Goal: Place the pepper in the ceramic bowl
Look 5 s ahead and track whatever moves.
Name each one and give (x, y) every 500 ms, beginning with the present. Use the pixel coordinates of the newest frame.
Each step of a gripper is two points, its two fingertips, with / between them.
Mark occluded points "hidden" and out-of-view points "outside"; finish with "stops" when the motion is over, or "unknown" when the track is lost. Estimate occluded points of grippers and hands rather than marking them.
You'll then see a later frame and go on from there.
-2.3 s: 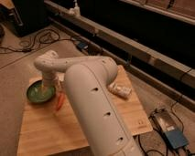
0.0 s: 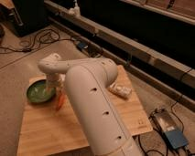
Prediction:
robot's right gripper: (54, 93)/(64, 91) (49, 96)/(67, 93) (47, 98)/(68, 96) (50, 101)/(71, 100) (54, 102)/(74, 102) (56, 103)/(75, 103) (56, 102)/(74, 102) (55, 102)/(73, 101) (61, 102)/(68, 102) (64, 102)/(65, 102) (61, 98)/(63, 98)

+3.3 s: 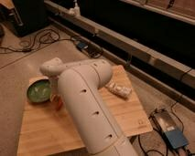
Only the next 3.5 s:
red pepper: (60, 102) (60, 102) (61, 102) (59, 100) (55, 96) hidden hidden hidden
robot's right gripper: (55, 102)/(74, 102) (58, 102)/(70, 102) (64, 102)/(66, 102) (63, 100)/(64, 100) (58, 94)/(59, 94) (52, 88)/(53, 88) (45, 84)/(46, 84) (35, 84)/(48, 81)

